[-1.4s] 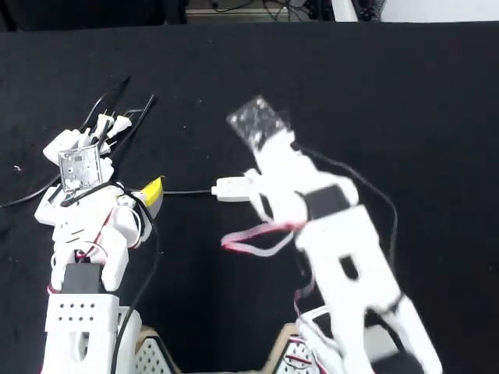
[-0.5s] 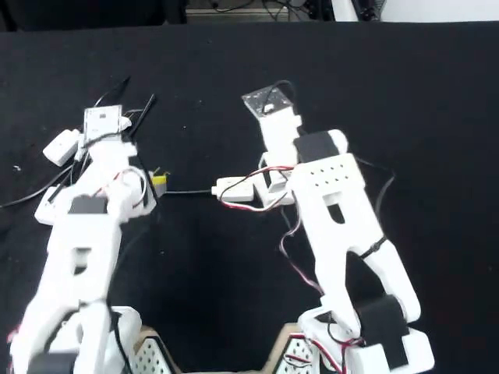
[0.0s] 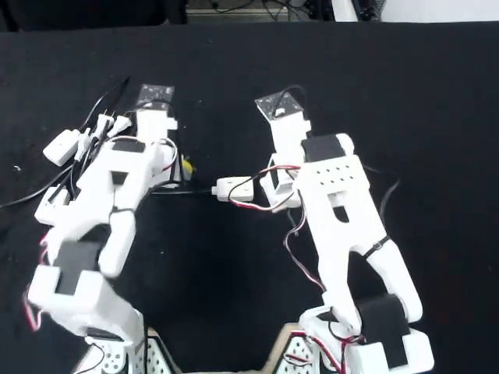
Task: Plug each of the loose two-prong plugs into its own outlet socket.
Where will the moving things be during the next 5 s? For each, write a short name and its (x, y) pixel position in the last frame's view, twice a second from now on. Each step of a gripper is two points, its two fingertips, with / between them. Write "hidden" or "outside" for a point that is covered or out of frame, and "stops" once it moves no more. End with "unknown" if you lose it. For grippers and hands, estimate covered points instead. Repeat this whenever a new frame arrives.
white outlet socket with black cord: (232, 189) (232, 190) (231, 191) (231, 191) (231, 191) (231, 191) (231, 191) (230, 192) (226, 195) (220, 200) (218, 203)
white two-prong plug with black cord: hidden hidden hidden hidden (259, 176) (251, 176) (247, 175) (260, 167) (247, 175) (240, 183) (237, 187)
left gripper: (193, 169)/(176, 176) (187, 192)/(159, 198) (182, 215)/(142, 219) (166, 233)/(154, 236) (150, 248)/(143, 254) (157, 252)/(150, 258) stops
right gripper: (285, 195)/(300, 189) (282, 194)/(297, 188) (279, 193)/(294, 187) (267, 189)/(282, 183) (255, 178)/(269, 172) (245, 179)/(259, 172) (242, 178)/(256, 171) (254, 169)/(268, 163) (240, 178)/(254, 171) (234, 187)/(248, 179) (231, 190)/(245, 182)

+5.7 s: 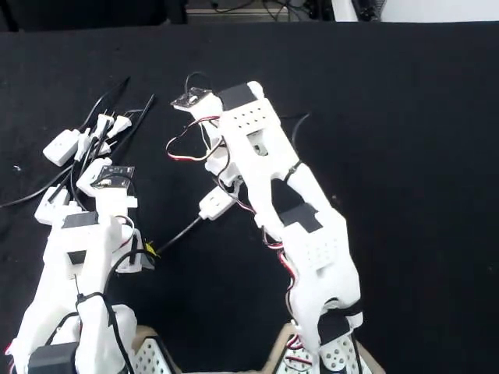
white outlet socket with black cord: (217, 203) (211, 205) (199, 213) (193, 216) (192, 214) (194, 215) (205, 216) (235, 221) stops
white two-prong plug with black cord: (236, 185) (229, 189) (215, 200) (222, 203) (243, 198) hidden hidden hidden hidden (278, 217) (267, 208)
left gripper: (158, 255)/(151, 261) (158, 255)/(151, 261) (158, 255)/(151, 261) (157, 250)/(149, 256) (155, 242)/(146, 249) (170, 219)/(159, 227) (187, 213)/(178, 221) (207, 221)/(198, 228) (166, 217)/(159, 225) (158, 248)/(151, 255) (159, 250)/(152, 257)
right gripper: (230, 189)/(244, 181) (223, 193)/(237, 185) (210, 204)/(223, 195) (216, 206)/(229, 197) (238, 201)/(251, 192) (286, 221)/(300, 213) (307, 241)/(320, 231) (307, 241)/(320, 231) (298, 236)/(311, 228) (272, 221)/(286, 213) (261, 212)/(275, 204)

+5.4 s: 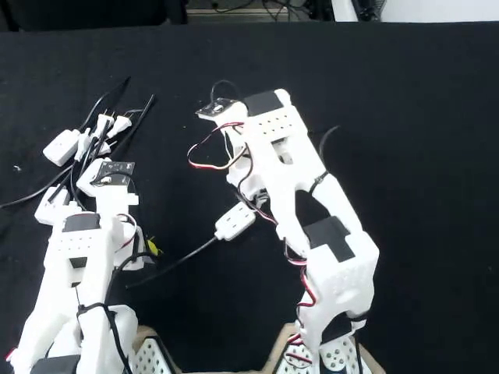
white outlet socket with black cord: (235, 221) (230, 224) (226, 228) (222, 223) (216, 226) (212, 231) stops
white two-prong plug with black cord: (259, 202) (252, 207) (245, 213) (237, 210) (230, 212) (227, 222) (226, 218) (225, 216) (225, 215) (225, 215) (232, 212)
right gripper: (253, 206)/(266, 197) (246, 211)/(259, 203) (239, 217)/(252, 208) (231, 214)/(244, 205) (224, 216)/(237, 207) (221, 226)/(234, 217) (220, 222)/(233, 213) (219, 220)/(232, 210) (218, 219)/(232, 210) (219, 219)/(232, 210) (225, 216)/(239, 206)

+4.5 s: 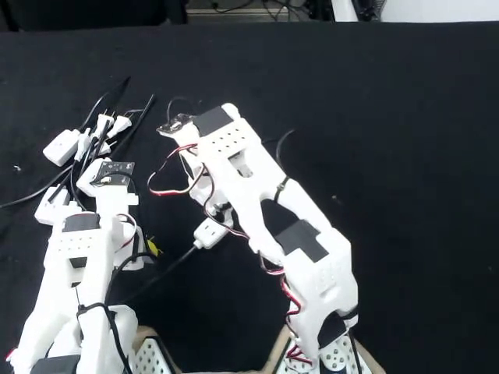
white two-prong plug with black cord: (225, 215) (232, 212) (229, 213) (228, 213) (228, 212) (227, 211) (222, 219) (219, 222) (222, 225) (222, 226) (227, 220)
right gripper: (219, 219)/(232, 210) (225, 216)/(239, 206) (223, 217)/(236, 208) (222, 217)/(235, 208) (221, 216)/(235, 207) (221, 215)/(234, 206) (215, 223)/(229, 213) (213, 226)/(226, 217) (216, 229)/(229, 220) (216, 230)/(229, 221) (221, 223)/(234, 214)

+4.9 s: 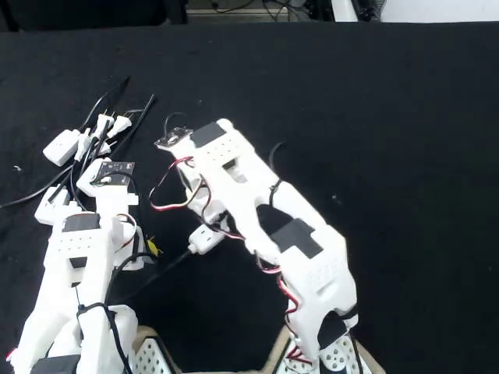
white outlet socket with black cord: (207, 237) (227, 214) (226, 213) (226, 211) (226, 210) hidden hidden hidden (225, 240) (231, 229) (236, 221)
white two-prong plug with black cord: (223, 224) (242, 203) (241, 203) (239, 202) (238, 201) hidden hidden hidden (228, 234) (235, 223) (243, 213)
left gripper: (160, 252)/(152, 259) (160, 252)/(152, 259) (160, 252)/(152, 259) (160, 252)/(152, 259) (160, 252)/(152, 259) (160, 252)/(152, 259) (158, 252)/(150, 259) (149, 250)/(143, 258) (141, 248)/(136, 258) stops
right gripper: (217, 228)/(230, 218) (236, 207)/(249, 198) (235, 207)/(249, 197) (234, 205)/(247, 196) (238, 210)/(249, 199) (252, 227)/(258, 214) (260, 242)/(261, 226) (242, 244)/(242, 229) (231, 242)/(228, 227) (237, 232)/(235, 216) (244, 221)/(243, 206)

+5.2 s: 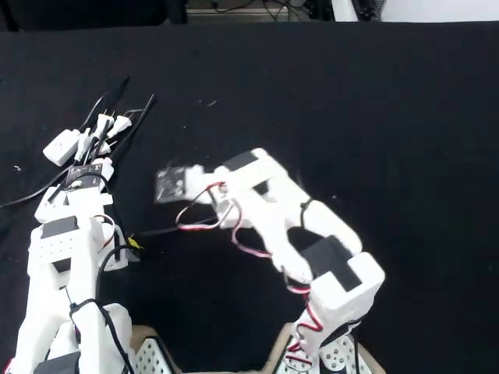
white outlet socket with black cord: (240, 215) hidden hidden hidden hidden hidden hidden hidden hidden (457, 168) (451, 168)
white two-prong plug with black cord: (247, 207) (324, 166) (402, 144) (426, 141) (453, 141) (455, 150) (453, 154) (451, 159) hidden (455, 157) (450, 161)
right gripper: (247, 216)/(247, 200) (321, 172)/(333, 166) (396, 148)/(412, 148) (420, 146)/(436, 147) (446, 146)/(461, 148) (447, 155)/(463, 157) (445, 158)/(461, 160) (439, 158)/(458, 160) (424, 141)/(451, 143) (417, 146)/(446, 145) (422, 164)/(450, 164)

